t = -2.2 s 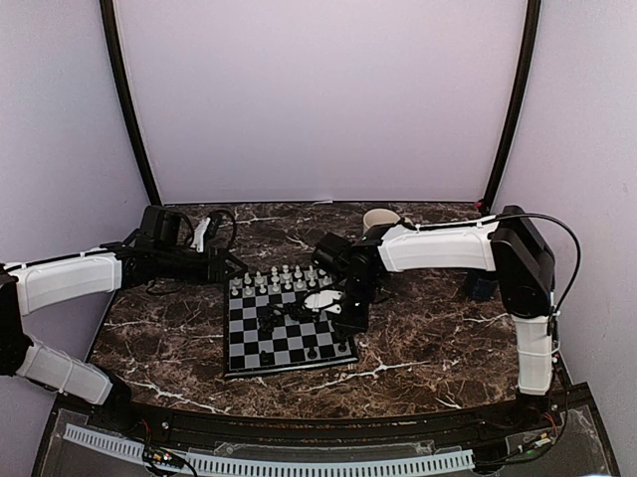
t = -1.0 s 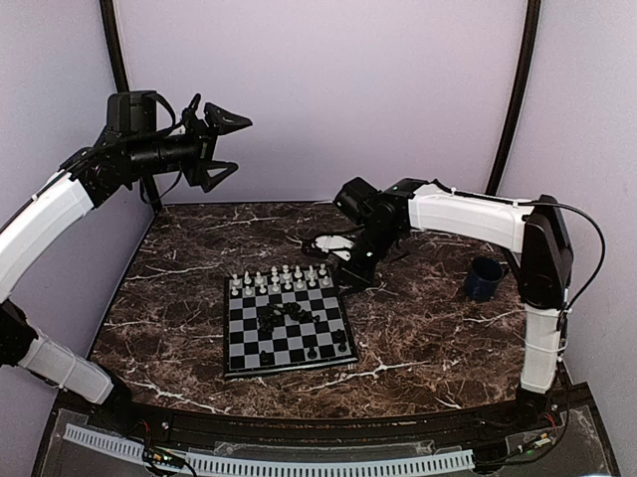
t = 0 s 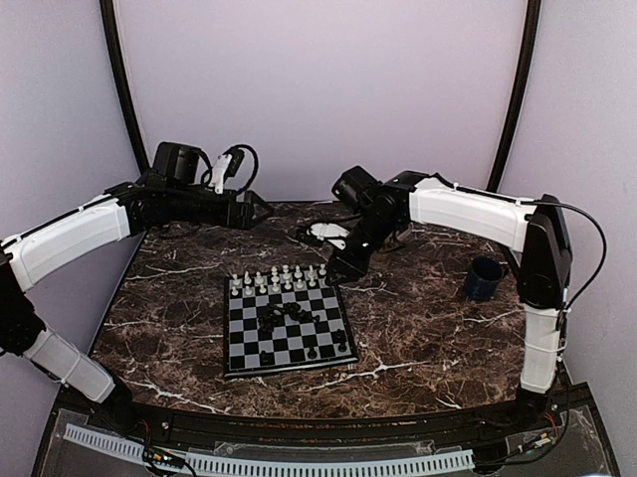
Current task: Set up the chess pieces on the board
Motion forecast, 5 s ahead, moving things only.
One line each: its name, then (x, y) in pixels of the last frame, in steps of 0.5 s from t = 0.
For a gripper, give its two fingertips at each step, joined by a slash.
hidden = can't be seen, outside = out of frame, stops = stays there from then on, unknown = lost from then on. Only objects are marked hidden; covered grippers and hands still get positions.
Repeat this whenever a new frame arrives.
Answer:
black chess pawn: (317, 318) (317, 318) (317, 318) (317, 318) (318, 317) (308, 291) (301, 273) (301, 273) (301, 273) (285, 258) (248, 299)
robot's left gripper: (243, 208)/(272, 211) (195, 211)/(223, 215) (202, 220)/(229, 220) (205, 227)/(230, 227) (207, 232)/(231, 230) (249, 249)/(257, 240) (282, 266)/(286, 255) (296, 273)/(298, 266) (298, 272)/(299, 269) (289, 259)/(291, 258) (244, 291)/(246, 292)
robot's right gripper: (328, 284)/(332, 272) (325, 316)/(329, 304) (318, 322)/(321, 309) (317, 324)/(319, 315) (319, 323)/(320, 318) (311, 274)/(313, 270) (301, 277)/(304, 273) (301, 276)/(303, 273) (301, 277)/(303, 273) (324, 283)/(329, 273) (340, 272)/(345, 263)

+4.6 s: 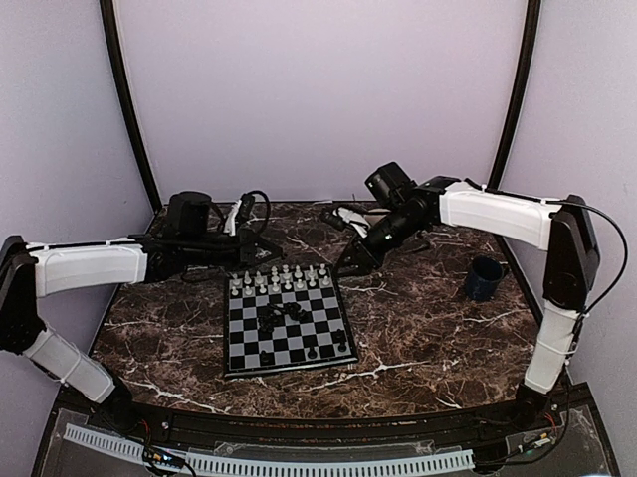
black chess pawn: (282, 254) (239, 311) (232, 341) (233, 348) stops
robot's left gripper: (280, 254)/(281, 253) (236, 304)/(239, 305) (231, 337)/(234, 338) (231, 346)/(236, 347) (232, 347)/(238, 349) (232, 346)/(239, 348) (228, 321)/(247, 327) (214, 268)/(253, 274) (211, 231)/(242, 220) (218, 242)/(243, 230) (222, 244)/(245, 232)
robot's right gripper: (334, 276)/(339, 266) (339, 272)/(344, 263) (338, 272)/(344, 262) (338, 272)/(344, 262) (338, 272)/(344, 262) (338, 273)/(344, 264) (337, 273)/(343, 264) (313, 282)/(319, 271) (293, 306)/(297, 294) (284, 316)/(288, 305) (282, 319)/(286, 308)

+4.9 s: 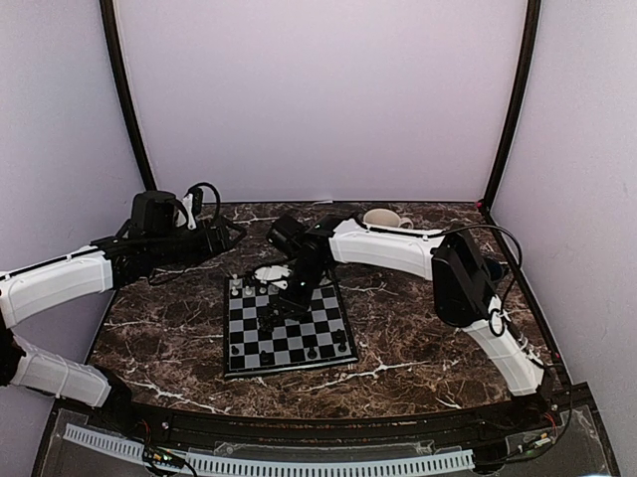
tall black chess piece: (290, 308) (290, 308) (287, 303) (284, 295) (280, 287) (279, 284) (280, 284) (278, 275) (279, 288) (283, 325) (284, 348)
robot's left gripper: (222, 244)/(245, 231) (222, 247)/(245, 234) (225, 255)/(243, 244) (249, 273)/(260, 261) (263, 279)/(269, 268) (268, 282)/(272, 274) (274, 284)/(275, 280) (274, 276)/(276, 273) (277, 283)/(280, 286) (278, 318)/(281, 322) (282, 340)/(284, 345)
robot's right gripper: (283, 318)/(286, 306) (282, 317)/(284, 310) (282, 307)/(284, 301) (278, 302)/(279, 296) (277, 298)/(279, 292) (277, 296)/(279, 290) (278, 295)/(280, 288) (306, 291)/(311, 277) (377, 266)/(382, 259) stops

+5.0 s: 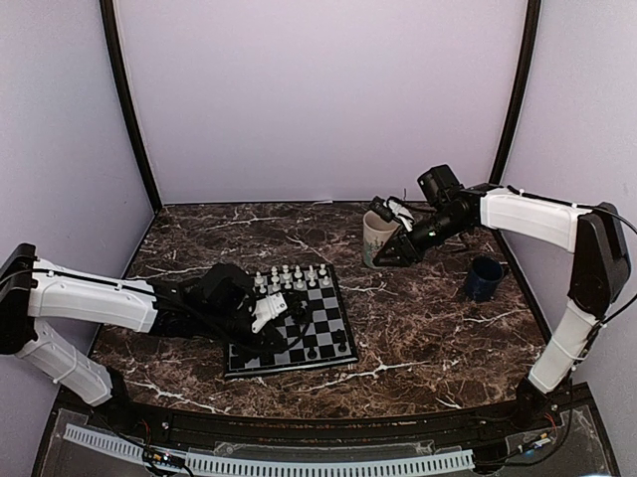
black chess pawn: (296, 315) (296, 315) (296, 315) (296, 315) (296, 315) (296, 315) (296, 315) (296, 315) (295, 312) (305, 309) (320, 326)
robot's left gripper: (282, 340)/(284, 345) (283, 347)/(285, 352) (283, 346)/(286, 355) (280, 322)/(287, 338) (264, 266)/(281, 275) (293, 291)/(302, 298) (291, 306)/(299, 314) (292, 311)/(297, 315) (294, 311)/(296, 313) (304, 303)/(306, 305) (324, 322)/(326, 325)
robot's right gripper: (375, 262)/(380, 255) (375, 263)/(380, 256) (374, 264)/(379, 257) (372, 250)/(376, 242) (346, 261)/(349, 252) (372, 272)/(377, 264) (395, 249)/(402, 240) stops

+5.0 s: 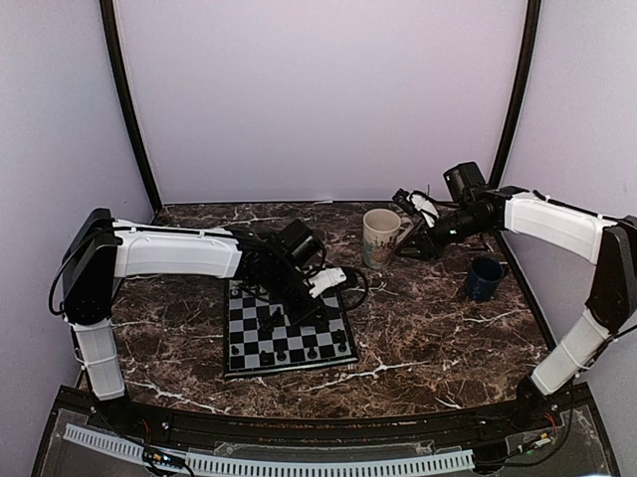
robot's left gripper: (325, 323)/(326, 325) (325, 333)/(326, 335) (325, 337)/(326, 340) (323, 334)/(326, 341) (324, 324)/(330, 336) (288, 234)/(321, 257) (259, 277)/(295, 290) (283, 295)/(298, 302) (291, 312)/(303, 319) (289, 315)/(300, 321) (291, 317)/(297, 320)
robot's right gripper: (397, 252)/(403, 244) (406, 251)/(412, 243) (405, 251)/(412, 243) (405, 251)/(411, 243) (405, 244)/(412, 236) (406, 181)/(427, 164) (399, 266)/(407, 254) (397, 264)/(403, 253) stops

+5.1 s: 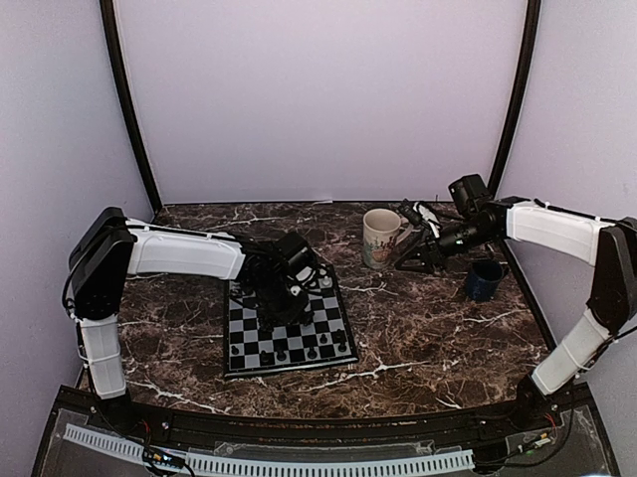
black chess piece: (303, 315) (298, 290) (296, 282) (297, 284) hidden (296, 283) (307, 267) stops
robot's left gripper: (291, 317)/(296, 320) (293, 293)/(298, 294) (295, 288)/(298, 288) (297, 290)/(300, 289) (298, 292)/(301, 290) (277, 281)/(284, 284) (271, 244)/(277, 256) (296, 246)/(301, 257) (303, 248)/(305, 255) stops
robot's right gripper: (396, 266)/(400, 256) (376, 252)/(375, 238) (327, 285)/(324, 263) (311, 297)/(304, 275) (306, 290)/(303, 280) (306, 291)/(305, 284) (309, 270)/(309, 265) stops

